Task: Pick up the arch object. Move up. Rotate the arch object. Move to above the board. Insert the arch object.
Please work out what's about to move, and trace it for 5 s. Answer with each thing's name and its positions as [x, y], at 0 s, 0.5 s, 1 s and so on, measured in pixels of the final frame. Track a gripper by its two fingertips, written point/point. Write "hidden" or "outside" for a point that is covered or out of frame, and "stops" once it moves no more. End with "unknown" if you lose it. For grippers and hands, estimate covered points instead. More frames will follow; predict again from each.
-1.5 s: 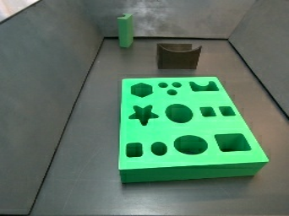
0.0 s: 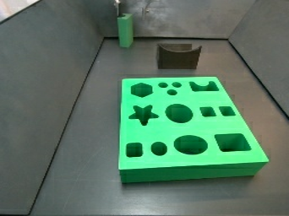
green arch block: [126, 31] [127, 30] [128, 30] [127, 30] [127, 30] [126, 19] [125, 9] [123, 2] stops
gripper: [143, 20]/[122, 16] [142, 31]/[121, 26] [137, 31]/[127, 29] [136, 32]/[127, 30] [135, 33]/[126, 31] [135, 18]/[125, 17] [135, 9]/[124, 7] outside outside outside outside

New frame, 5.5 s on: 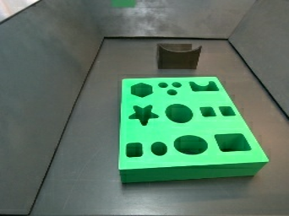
green arch block: [123, 1] [123, 1] [123, 5] [125, 23] [126, 40] [126, 44] [126, 48] stops
gripper: outside outside [126, 3]/outside [127, 28]/[128, 24] [128, 47]/[129, 42] [129, 51]/[130, 39] [127, 30]/[129, 20] [131, 27]/[124, 18] [136, 26]/[120, 18] [140, 25]/[116, 20] [142, 23]/[114, 21]

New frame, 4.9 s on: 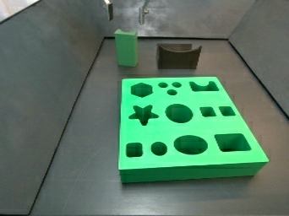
green arch block: [126, 48] [126, 48] [126, 48] [124, 42] [119, 33] [112, 13] hidden hidden hidden hidden hidden
gripper: [141, 24]/[114, 21] [142, 23]/[113, 22] [141, 40]/[114, 39] [134, 49]/[122, 49] [127, 36]/[114, 35] [120, 13]/[106, 12] outside outside outside outside outside

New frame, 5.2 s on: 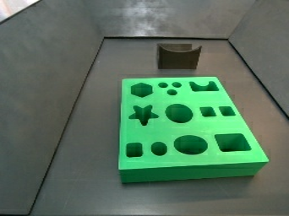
green arch block: hidden hidden hidden [197, 19] [207, 27] [215, 36] [214, 49] [214, 56] [211, 63] [210, 69] [207, 76]
gripper: outside outside [197, 9]/[173, 9] [208, 22]/[186, 22] [218, 28]/[198, 28] [225, 36]/[206, 38] [225, 51]/[208, 52] [223, 61]/[206, 63] [220, 66]/[203, 67] [220, 69]/[203, 70] [216, 78]/[200, 80]

